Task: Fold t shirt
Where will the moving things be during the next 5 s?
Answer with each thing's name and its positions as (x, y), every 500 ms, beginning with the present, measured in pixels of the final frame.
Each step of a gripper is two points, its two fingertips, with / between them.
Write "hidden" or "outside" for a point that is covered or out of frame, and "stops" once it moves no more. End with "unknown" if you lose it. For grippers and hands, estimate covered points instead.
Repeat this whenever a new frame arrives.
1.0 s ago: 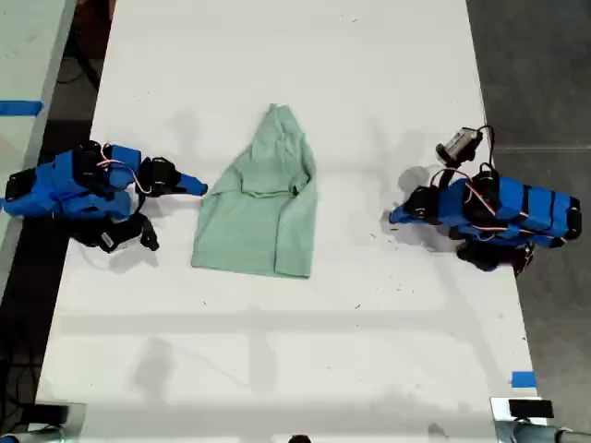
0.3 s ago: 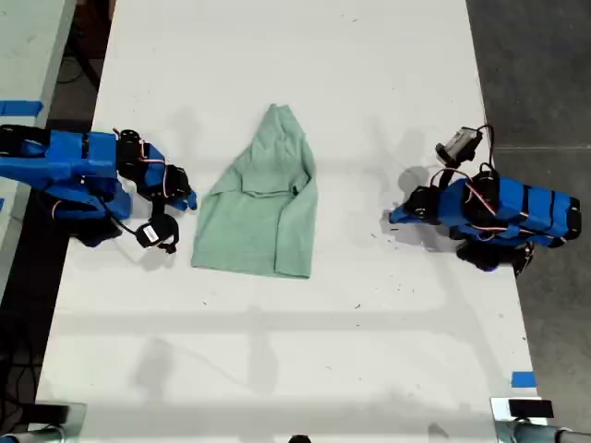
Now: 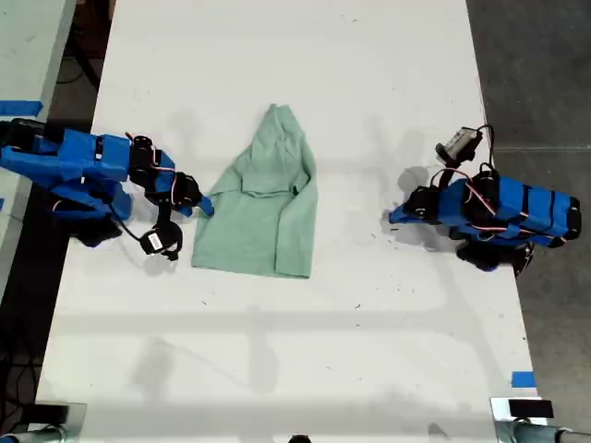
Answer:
mint green t-shirt: (262, 204) (261, 204) (272, 202) (275, 199) stops
robot's left gripper: (197, 213)/(209, 212) (212, 216)/(212, 216) (249, 217)/(249, 218) (269, 214)/(272, 215) (271, 208)/(272, 208) (225, 170)/(225, 170) (207, 185)/(207, 185) stops

